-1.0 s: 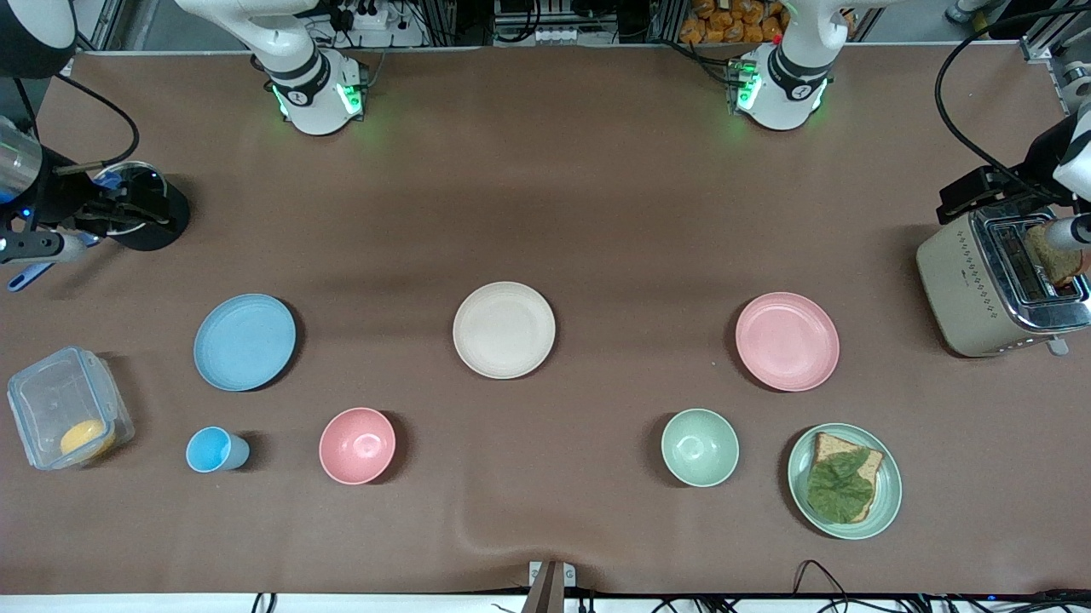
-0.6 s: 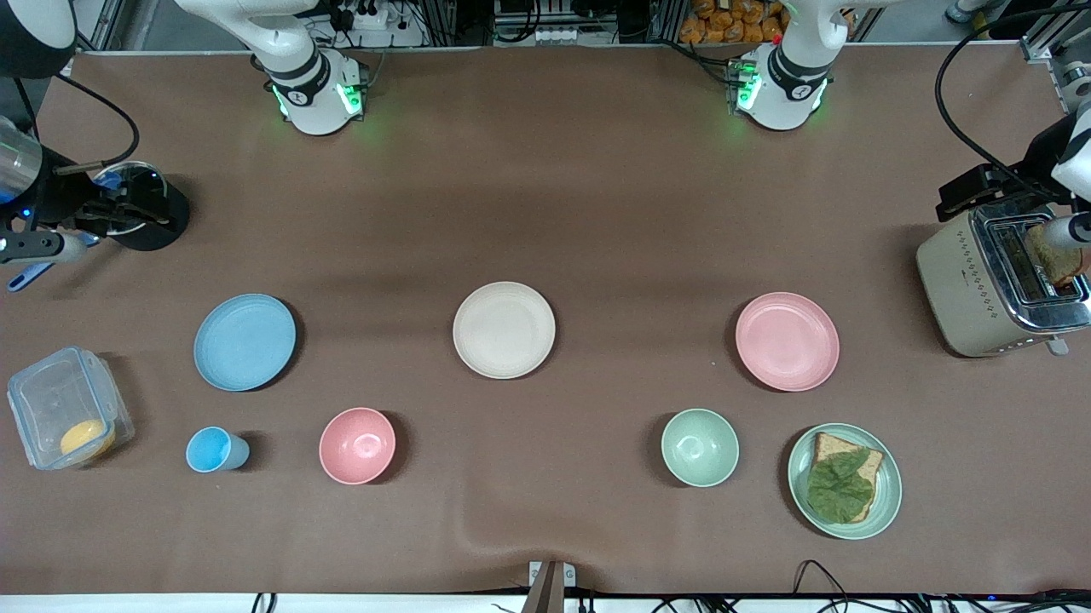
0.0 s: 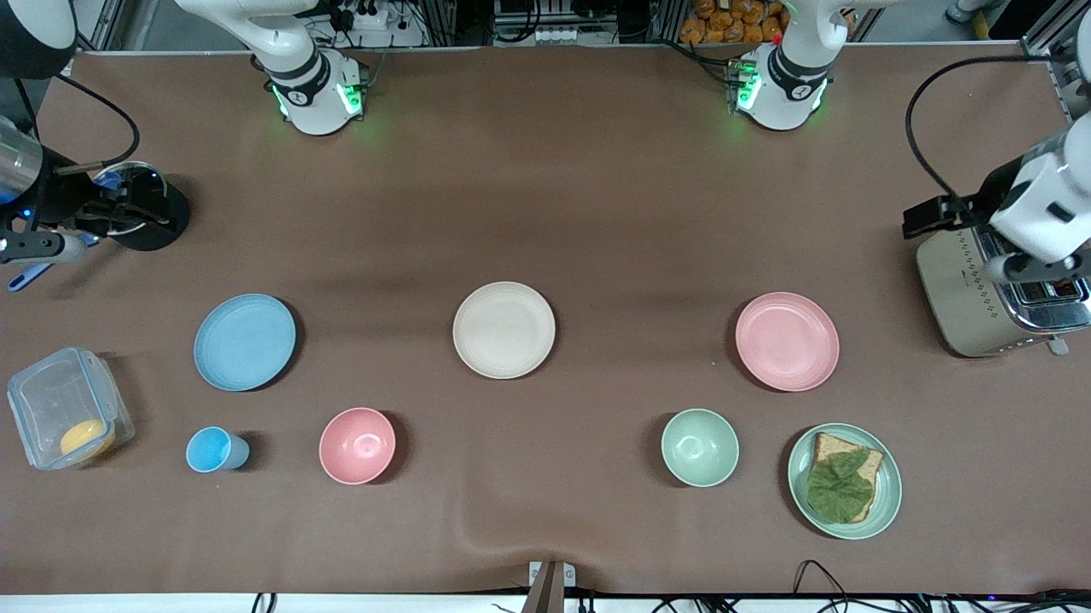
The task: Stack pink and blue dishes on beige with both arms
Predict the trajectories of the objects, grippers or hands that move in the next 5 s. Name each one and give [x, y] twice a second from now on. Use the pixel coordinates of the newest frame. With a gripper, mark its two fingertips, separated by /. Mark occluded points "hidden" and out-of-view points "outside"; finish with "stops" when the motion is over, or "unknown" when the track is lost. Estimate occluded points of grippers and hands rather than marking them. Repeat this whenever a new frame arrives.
pink plate: [786, 341] [786, 341] [786, 341] [786, 341] [786, 341] [779, 344] [727, 342] [649, 331] [575, 323] [521, 313] [513, 315]
blue plate: [245, 341] [245, 341] [245, 341] [245, 341] [245, 341] [245, 341] [245, 341] [248, 335] [245, 332] [249, 328] [323, 317]
robot's left gripper: [906, 235]/[974, 229] [869, 297]/[927, 290] [846, 332]/[893, 323] [819, 337]/[856, 331] [821, 336]/[839, 333] [820, 339]/[825, 339] [778, 339]/[780, 339] [698, 318]/[701, 317] [617, 306]/[620, 305] [562, 295]/[565, 294] [556, 300]/[558, 299]
robot's right gripper: [109, 232]/[173, 227] [123, 241]/[184, 237] [150, 275]/[206, 272] [138, 307]/[189, 302] [151, 309]/[199, 305] [156, 323]/[199, 320] [183, 325]/[223, 322] [202, 324]/[217, 322] [200, 330]/[203, 329] [191, 330]/[193, 329] [270, 320]/[273, 319]

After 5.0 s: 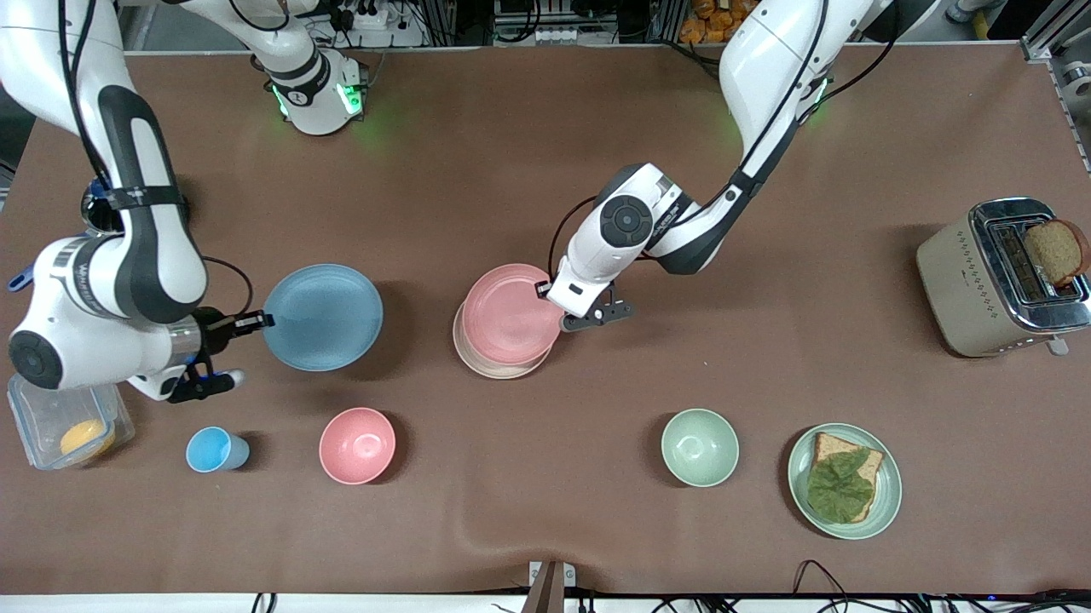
blue plate: [322, 317] [343, 315] [364, 314] [396, 309] [442, 307] [484, 313] [498, 319] [503, 321] stops
robot's left gripper: [556, 299]/[558, 298] [549, 309]/[551, 309] [544, 308]/[546, 307] [533, 315]/[553, 310] [546, 345]/[590, 334] [659, 354]/[708, 337] [797, 311]/[855, 296] [837, 271]/[901, 255] [864, 255]/[931, 242] [908, 232]/[976, 220] [912, 229]/[980, 218]
robot's right gripper: [267, 320]/[269, 319] [292, 316]/[294, 316] [309, 312]/[311, 312] [344, 305]/[346, 304] [389, 297]/[391, 297] [435, 303]/[437, 303] [449, 304]/[452, 304] [455, 306]/[457, 306] [445, 310]/[464, 313] [358, 332]/[402, 336] [177, 331]/[232, 319]

